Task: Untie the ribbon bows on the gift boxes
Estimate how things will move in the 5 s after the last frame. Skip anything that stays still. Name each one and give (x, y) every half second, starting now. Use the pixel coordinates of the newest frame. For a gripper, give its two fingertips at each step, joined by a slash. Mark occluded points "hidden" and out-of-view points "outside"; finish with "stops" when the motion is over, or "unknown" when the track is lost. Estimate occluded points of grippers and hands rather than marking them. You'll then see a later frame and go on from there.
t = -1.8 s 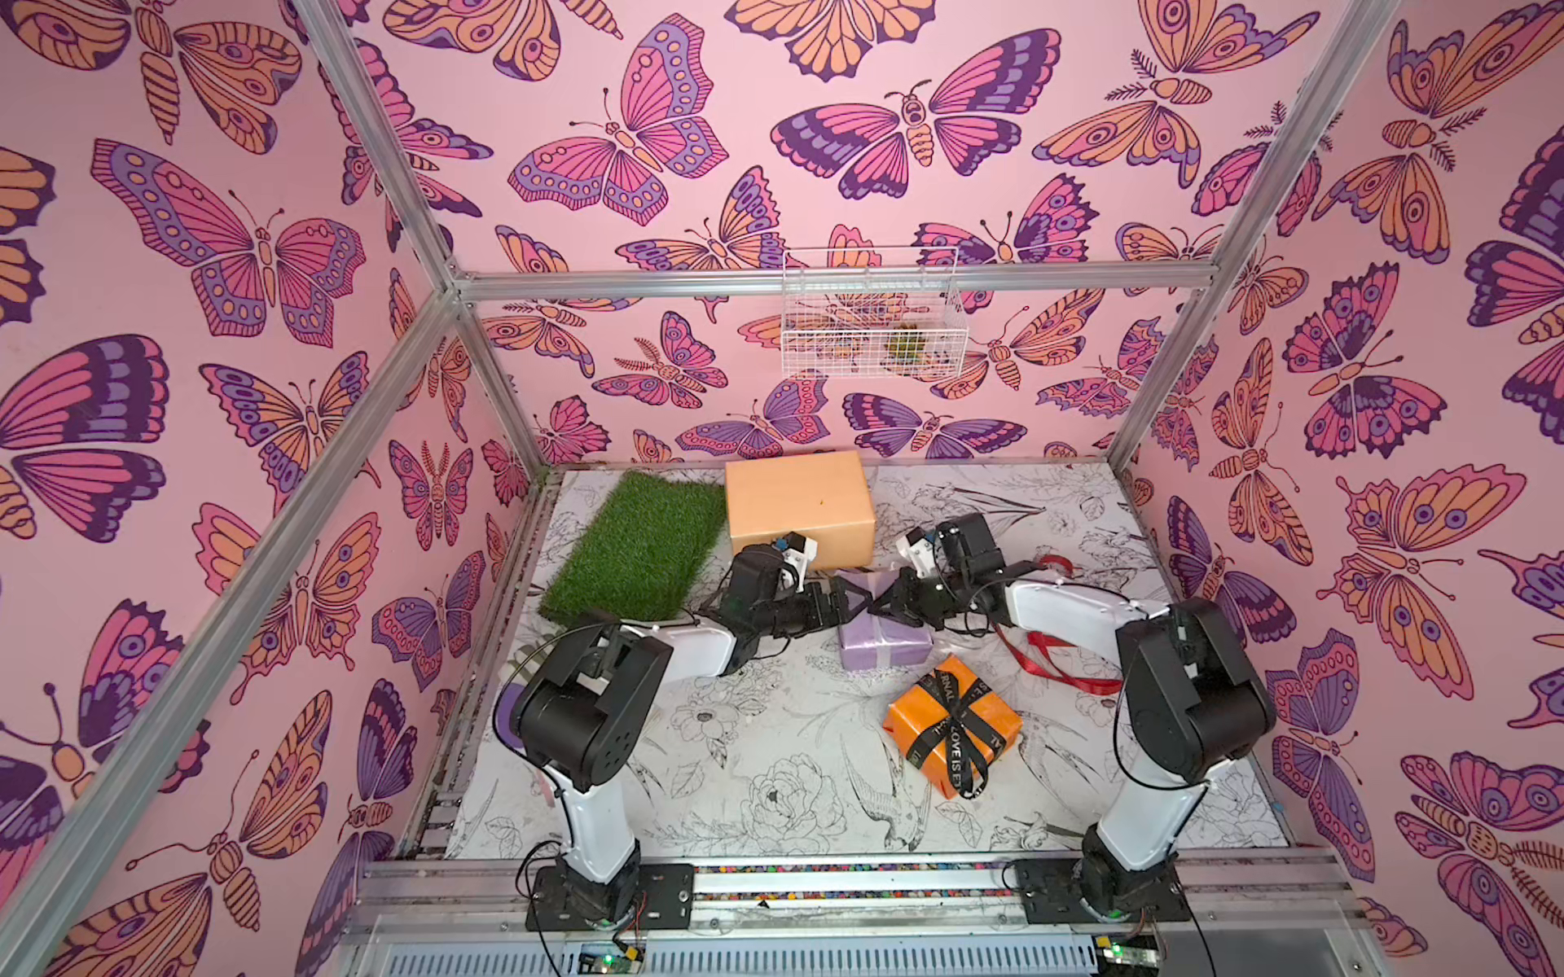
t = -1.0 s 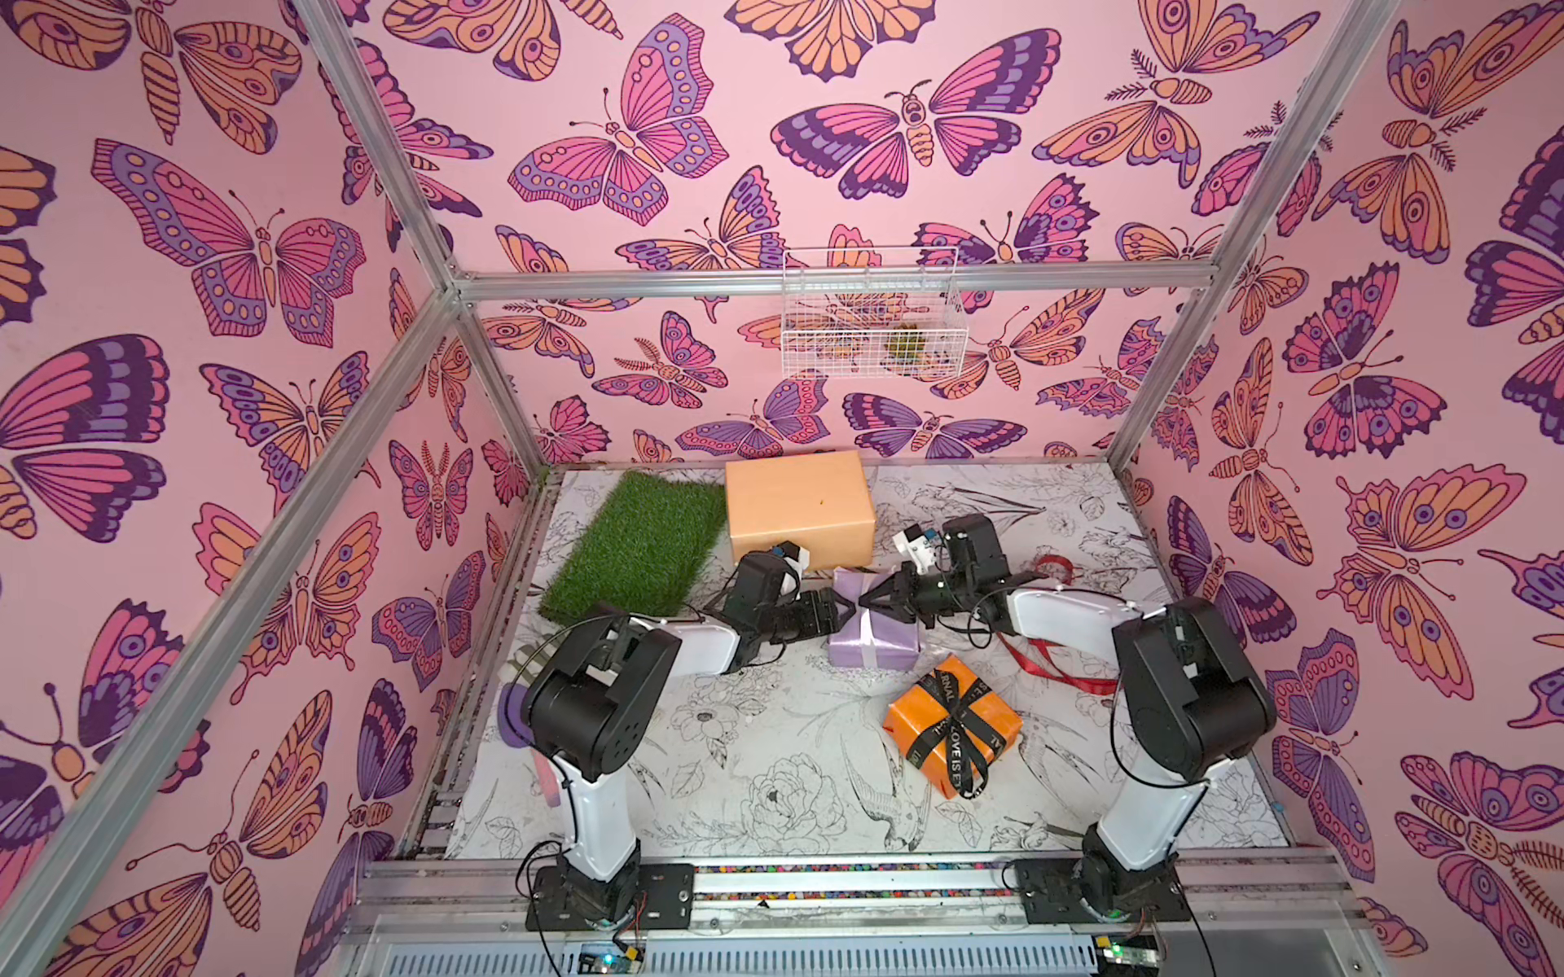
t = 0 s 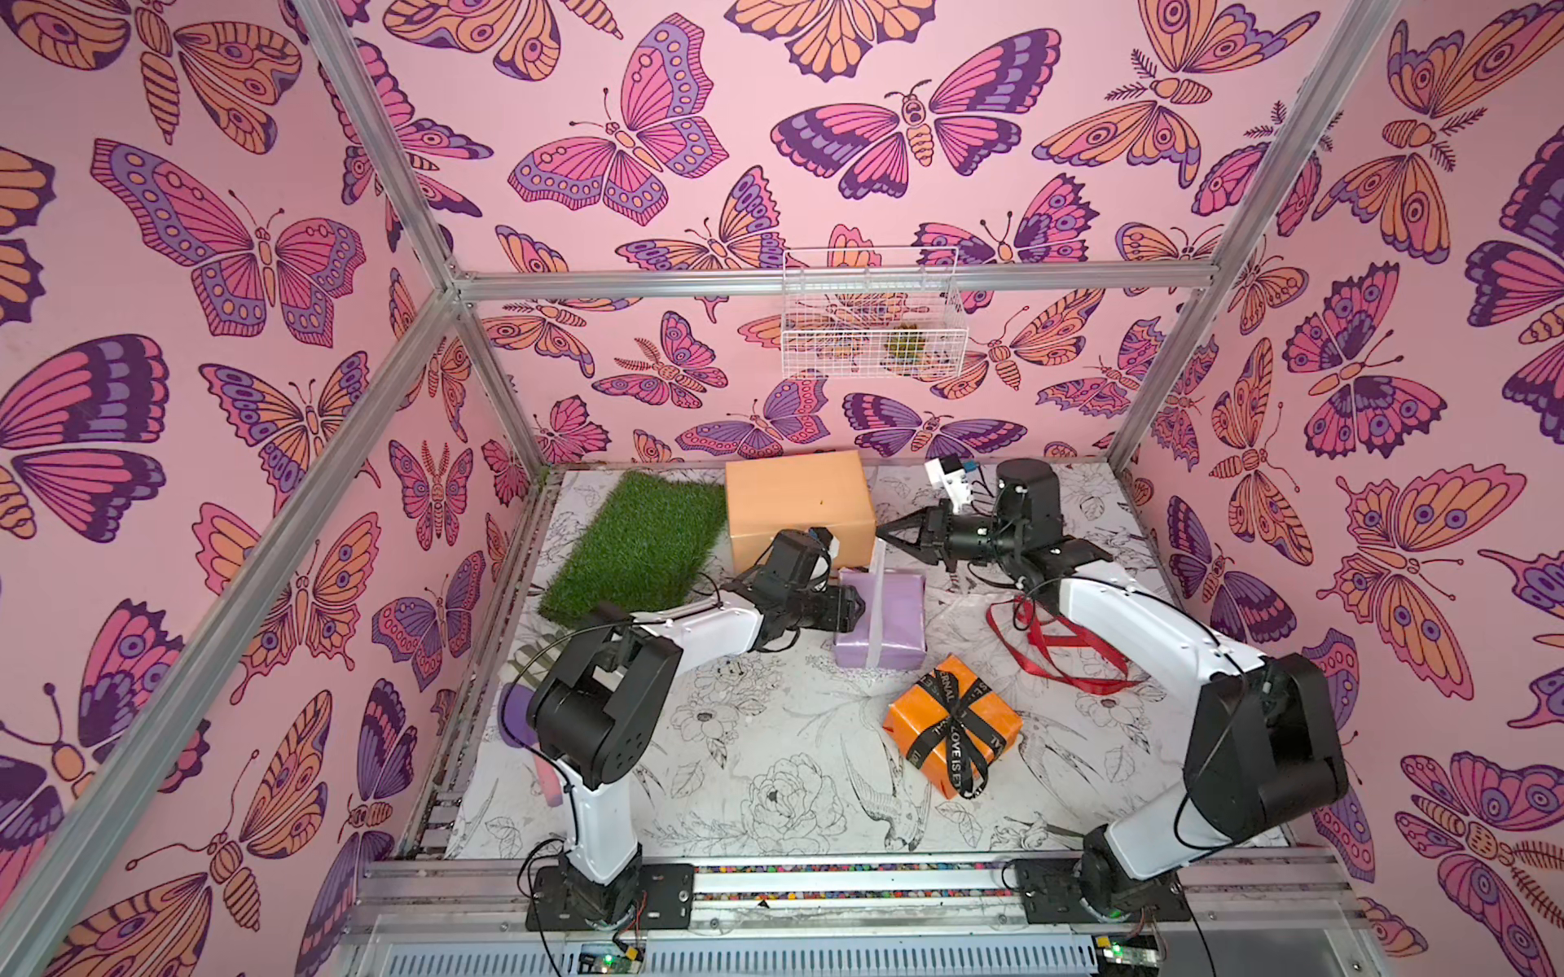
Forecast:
white ribbon: (875, 601) (887, 598) (889, 602) (889, 601) (894, 575) (904, 533) (920, 511) (910, 540) (893, 574) (893, 584) (899, 563)
robot's left gripper: (829, 606)/(864, 610) (823, 609)/(860, 613) (868, 581)/(869, 581) (890, 608)/(890, 607) (888, 612)/(889, 612) (886, 611)/(887, 611) (879, 609)/(886, 608) (850, 557)/(888, 562) (854, 515)/(900, 542) (879, 498)/(907, 522) (908, 512)/(908, 513)
robot's right gripper: (877, 530)/(878, 530) (895, 520)/(895, 520) (895, 528)/(895, 528) (896, 527)/(896, 528) (898, 498)/(898, 499) (929, 399)/(929, 399) (959, 365)/(959, 365) (926, 420)/(926, 420) (898, 469)/(898, 469) (913, 506)/(913, 506) (920, 504)/(920, 504)

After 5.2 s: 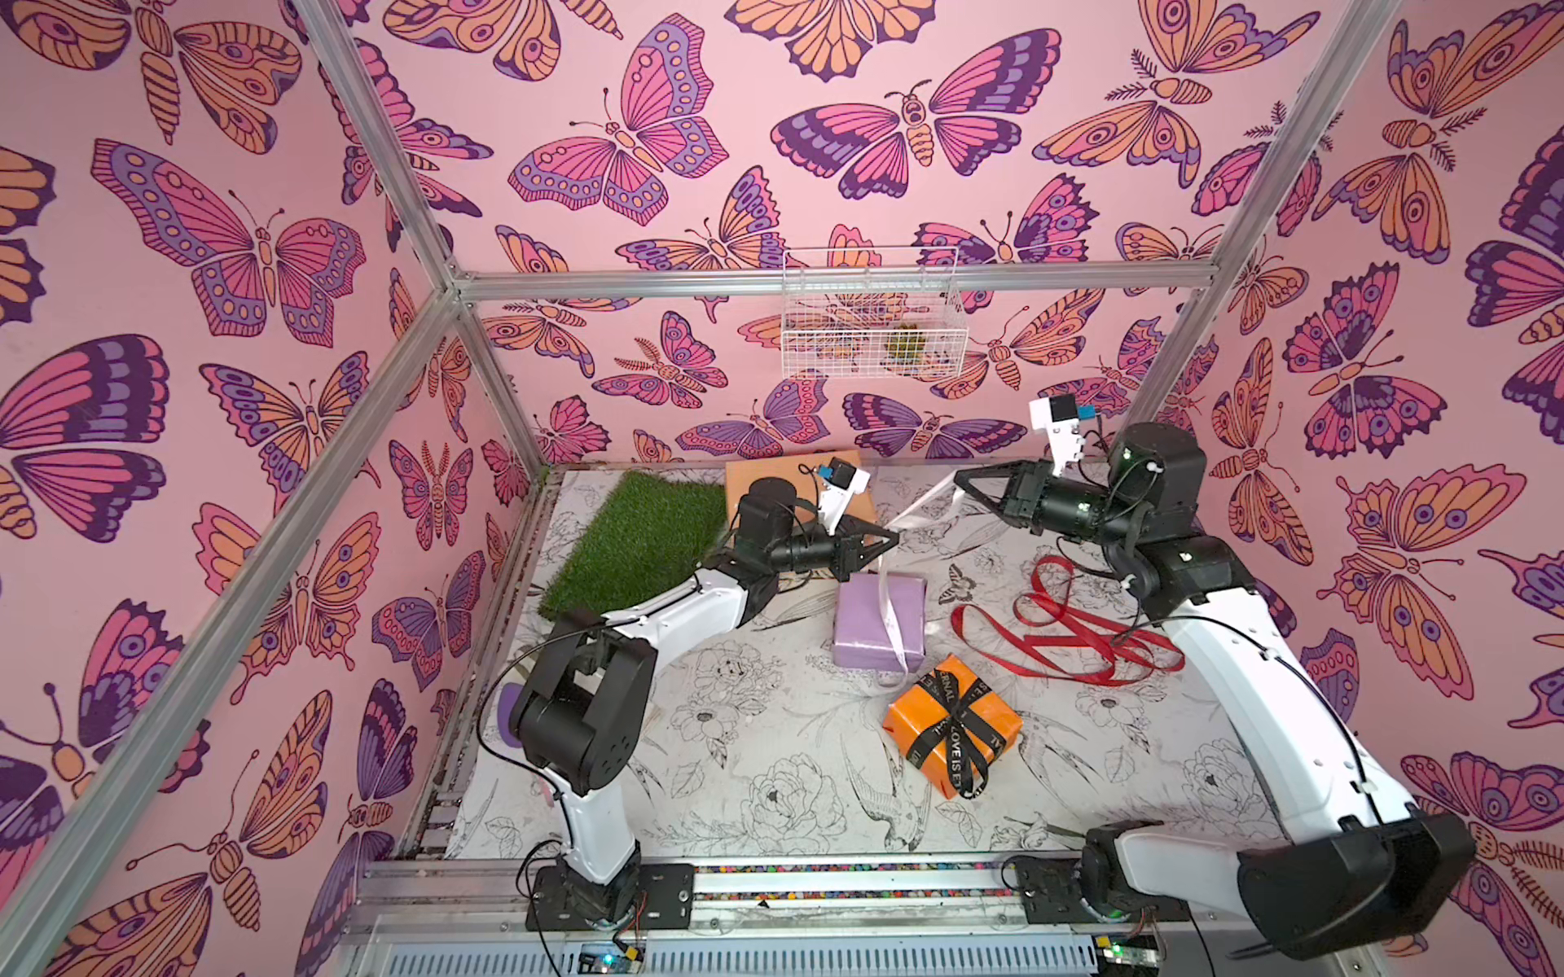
white ribbon: (899, 552) (897, 576) (895, 581) (895, 585) (897, 586) (905, 586) (914, 576) (926, 582) (929, 558) (940, 517) (1010, 467)
robot's left gripper: (900, 539)/(900, 539) (905, 539)/(906, 539) (900, 531)/(901, 531) (906, 542)/(907, 542) (910, 542)/(911, 542) (901, 537)/(914, 535) (852, 574)/(865, 571) (903, 599)/(903, 599) (910, 602)/(911, 602) (904, 613)/(905, 613) (903, 614)/(904, 614)
robot's right gripper: (957, 476)/(957, 476) (959, 523)/(980, 545) (937, 547)/(974, 538) (890, 578)/(919, 535) (885, 569)/(897, 544) (892, 556)/(893, 555) (908, 539)/(909, 539) (922, 546)/(923, 546) (916, 532)/(916, 532) (927, 489)/(928, 489) (1036, 385)/(1036, 385)

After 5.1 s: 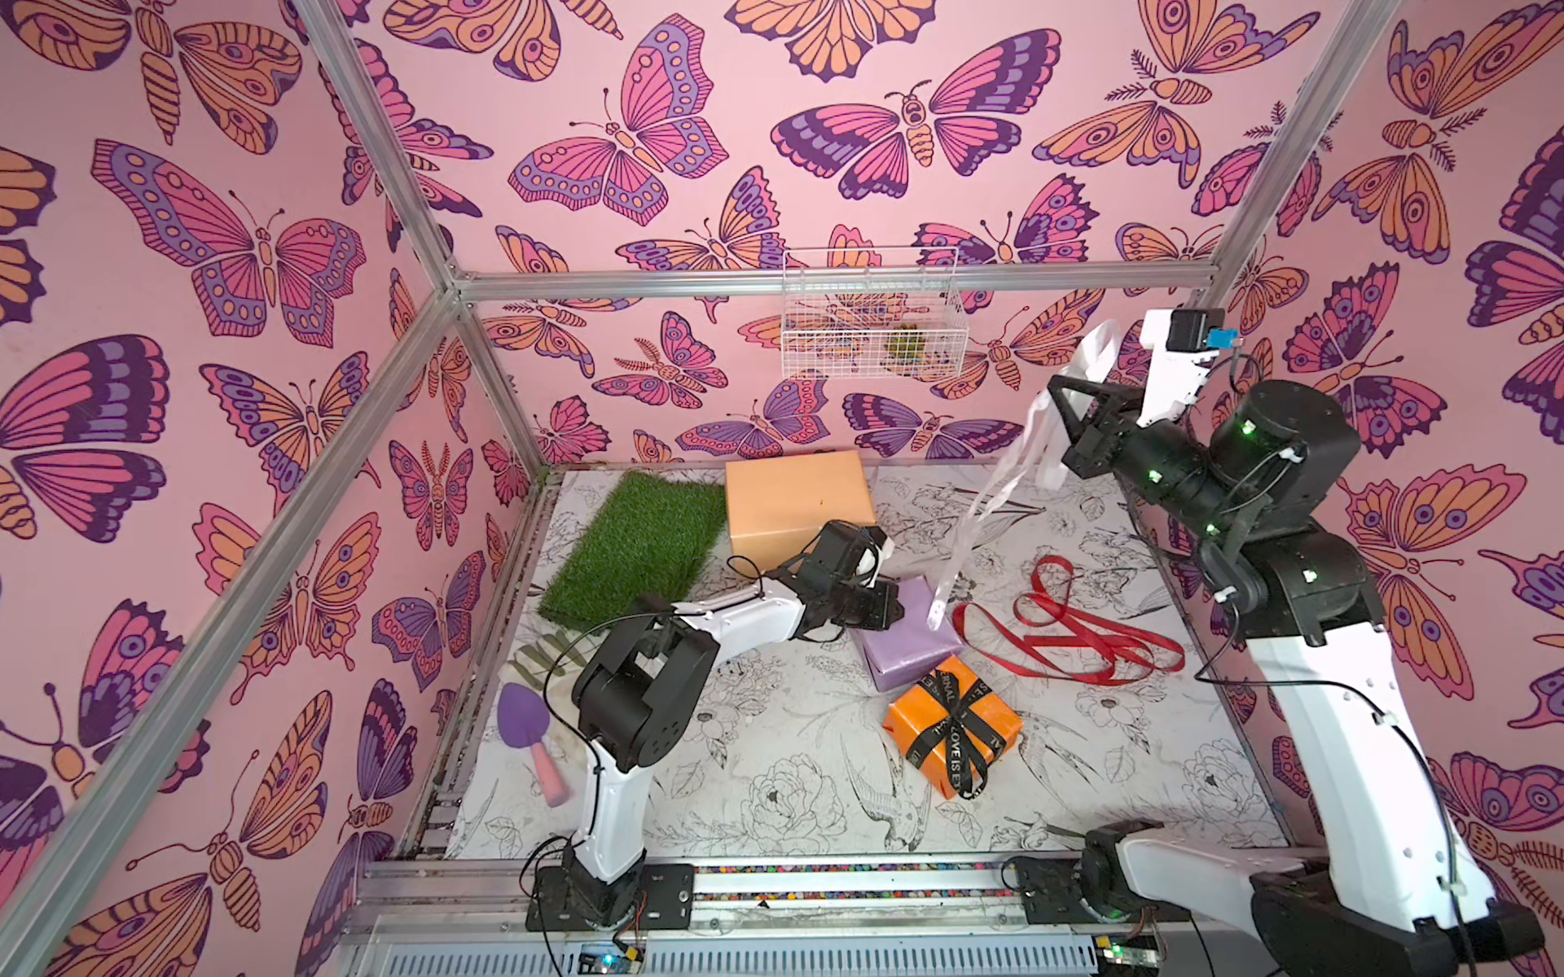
purple gift box: (904, 633) (904, 633) (904, 633) (909, 630) (932, 616) stops
white ribbon: (1026, 457) (1041, 550) (1036, 608) stops
orange gift box: (953, 725) (953, 725) (953, 725) (953, 725) (947, 728) (902, 732) (855, 725) (861, 725) (863, 700) stops
black printed ribbon: (955, 723) (955, 723) (955, 723) (955, 723) (948, 726) (899, 732) (852, 725) (857, 723) (854, 692) stops
robot's left gripper: (903, 614)/(904, 615) (898, 615)/(900, 615) (879, 613)/(890, 614) (873, 646)/(886, 645) (907, 622)/(918, 621) (834, 612)/(878, 605) (781, 715)/(829, 700) (803, 730)/(847, 709) (833, 653)/(874, 633) (791, 629)/(834, 616) (810, 672)/(831, 671)
robot's right gripper: (1056, 379)/(1057, 379) (1044, 507)/(1044, 507) (993, 581)/(1041, 605) (989, 638)/(1048, 657) (967, 673)/(1011, 688) (905, 725)/(940, 734) (857, 681)/(901, 688) (880, 714)/(910, 718) (871, 719)/(901, 727) (899, 685)/(931, 692) (880, 661)/(901, 666)

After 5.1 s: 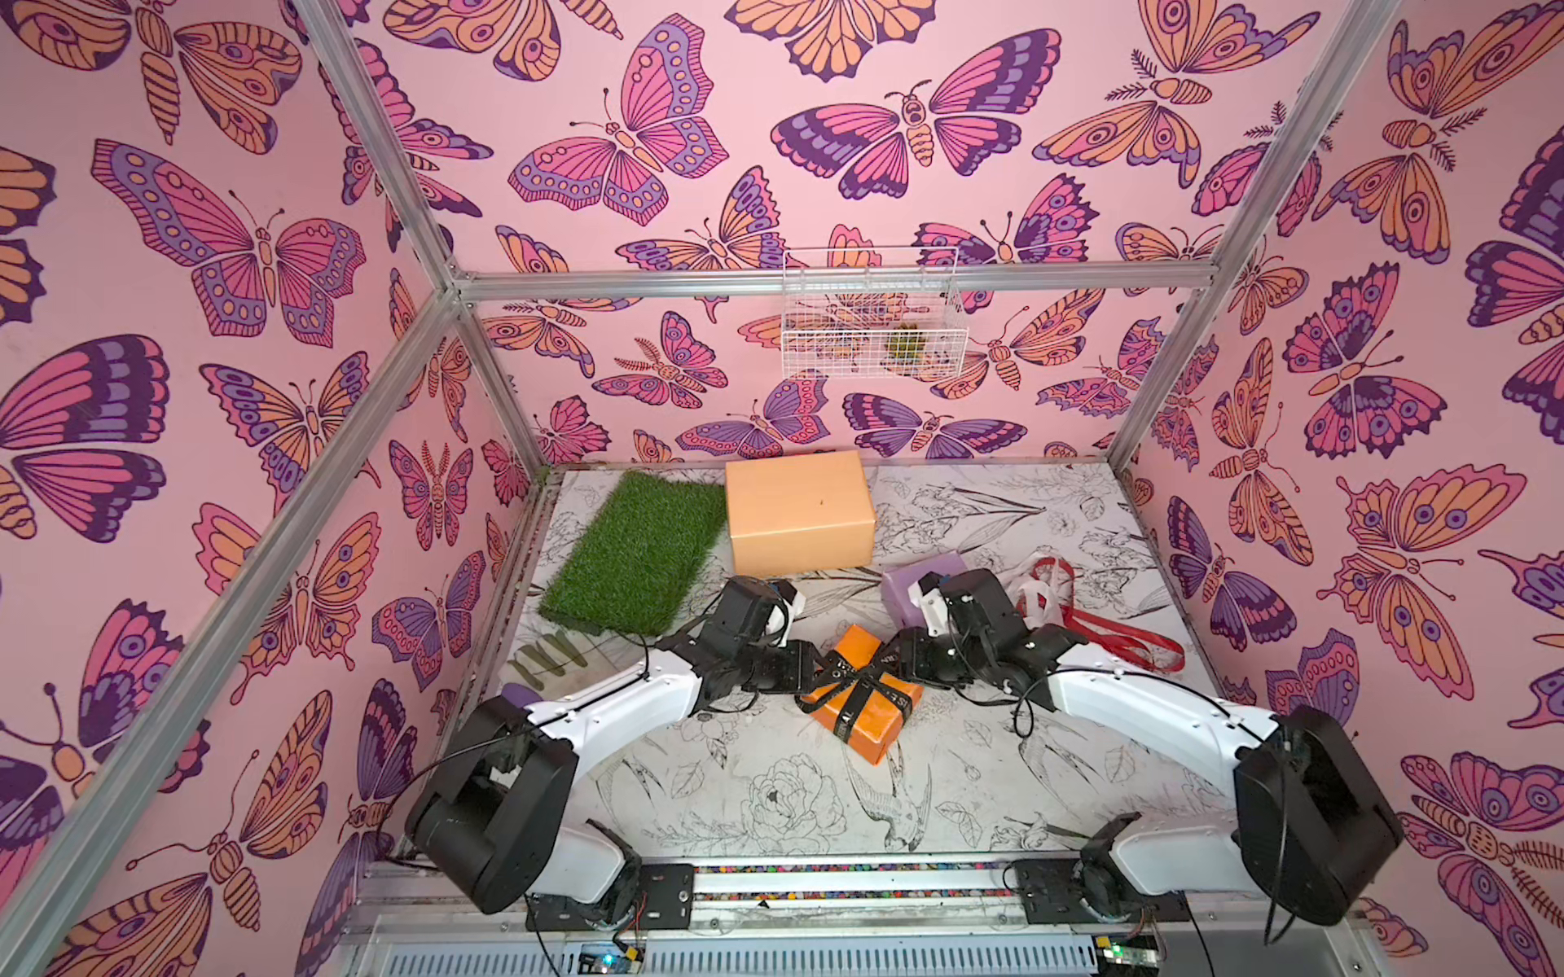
robot's left gripper: (811, 673)/(831, 672) (812, 675)/(831, 675) (812, 675)/(831, 675) (813, 674)/(832, 673) (815, 670)/(833, 670) (815, 670)/(833, 670) (815, 669)/(833, 669) (812, 668)/(837, 667) (827, 635)/(847, 638) (807, 656)/(834, 656) (821, 710)/(832, 709)
robot's right gripper: (874, 660)/(894, 665) (853, 645)/(868, 649) (839, 643)/(848, 644) (859, 678)/(870, 679) (885, 691)/(906, 690) (901, 698)/(910, 697) (869, 650)/(883, 649) (856, 642)/(857, 642) (856, 654)/(856, 654) (878, 701)/(878, 701) (884, 699)/(885, 699)

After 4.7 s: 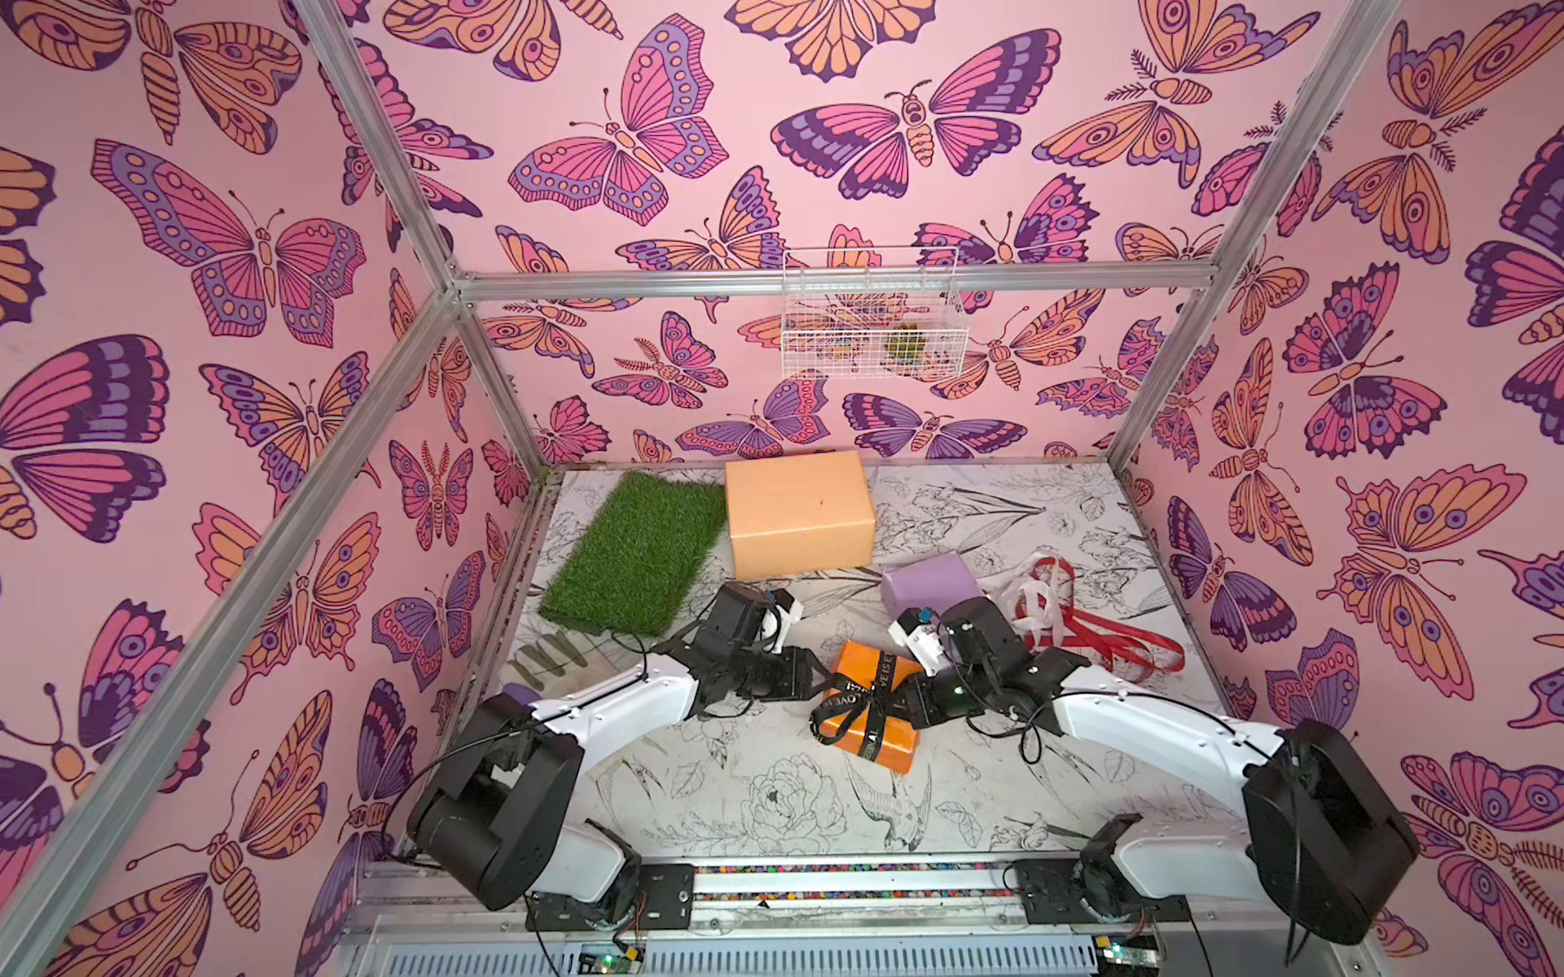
robot's left gripper: (808, 683)/(832, 681) (830, 703)/(831, 703) (843, 644)/(843, 644) (844, 639)/(845, 639) (842, 641)/(847, 640) (827, 664)/(843, 662) (852, 678)/(868, 681) (861, 677)/(862, 678) (837, 679)/(840, 680) (831, 677)/(871, 680) (828, 671)/(862, 675)
robot's right gripper: (883, 708)/(883, 708) (887, 696)/(888, 696) (885, 688)/(915, 681) (852, 666)/(878, 652) (845, 660)/(846, 660) (876, 657)/(878, 658) (874, 652)/(875, 653) (887, 646)/(889, 646) (901, 653)/(902, 653) stops

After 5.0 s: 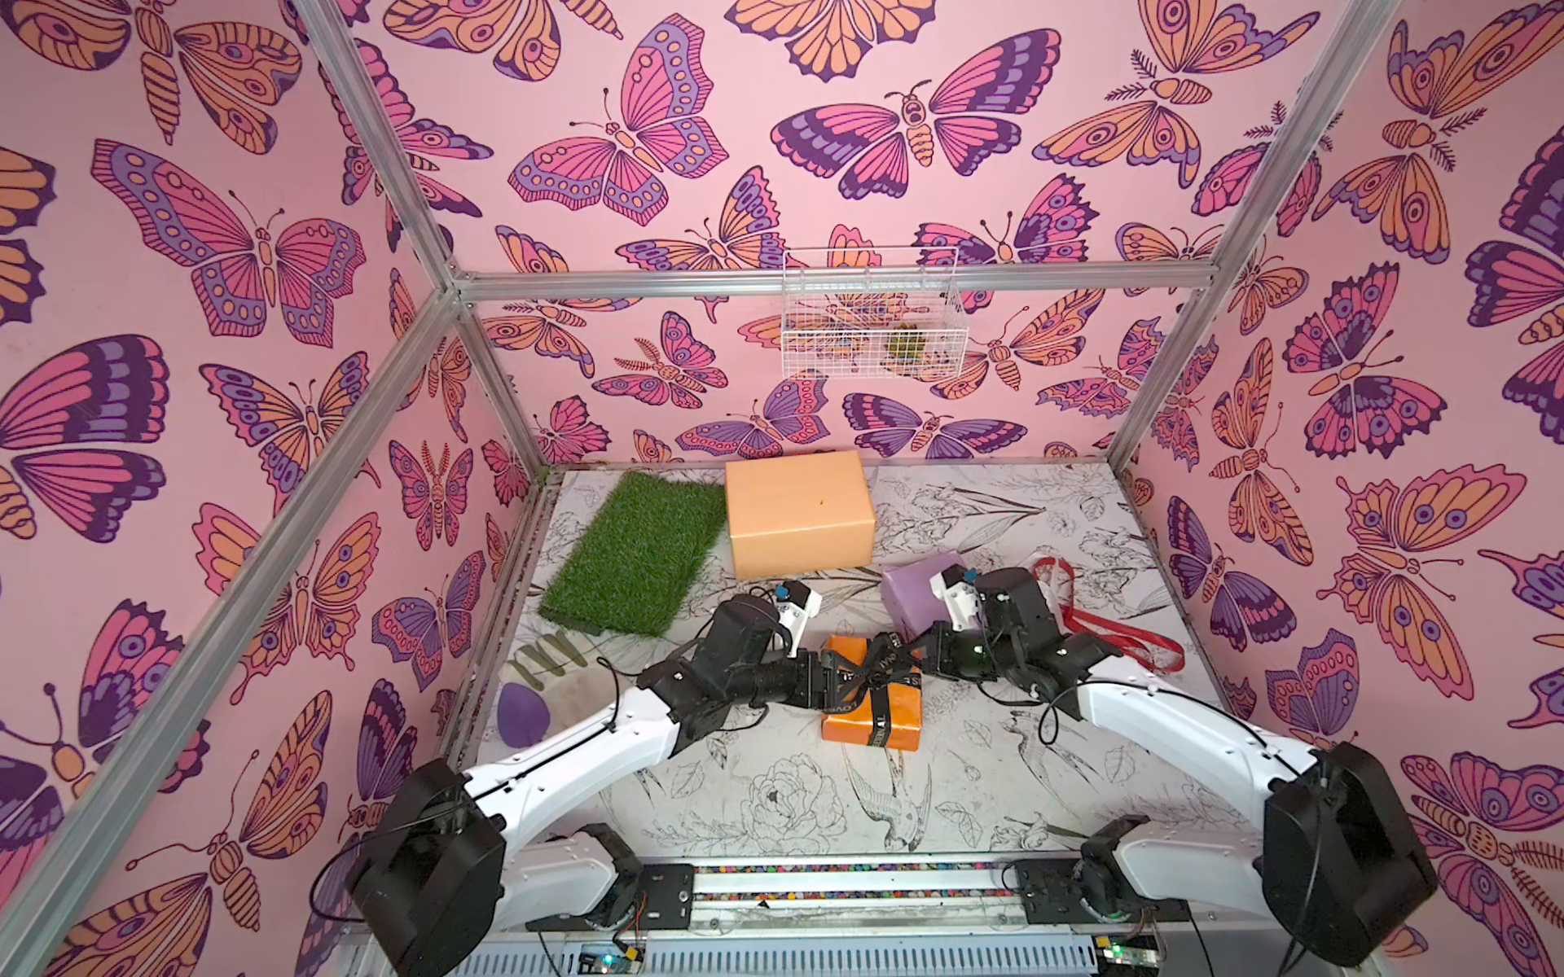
orange gift box: (872, 691) (877, 691) (877, 691) (880, 694) (882, 686) (878, 686) (875, 686) (875, 686) (875, 686) (881, 684) (903, 682)
robot's left gripper: (828, 671)/(862, 675) (840, 705)/(852, 709) (832, 717)/(849, 722) (837, 730)/(860, 736) (845, 717)/(846, 717) (817, 681)/(819, 681) (820, 680)/(821, 680) (825, 682)/(826, 682) (826, 683)/(827, 684) (823, 691)/(824, 691) (805, 681)/(806, 681)
robot's right gripper: (899, 652)/(900, 652) (899, 650)/(899, 650) (899, 650)/(899, 650) (899, 649)/(899, 649) (897, 646)/(897, 646) (822, 674)/(839, 669) (917, 632)/(937, 635) (875, 645)/(893, 650) (873, 634)/(880, 636) (906, 644)/(907, 645) (951, 644)/(952, 644)

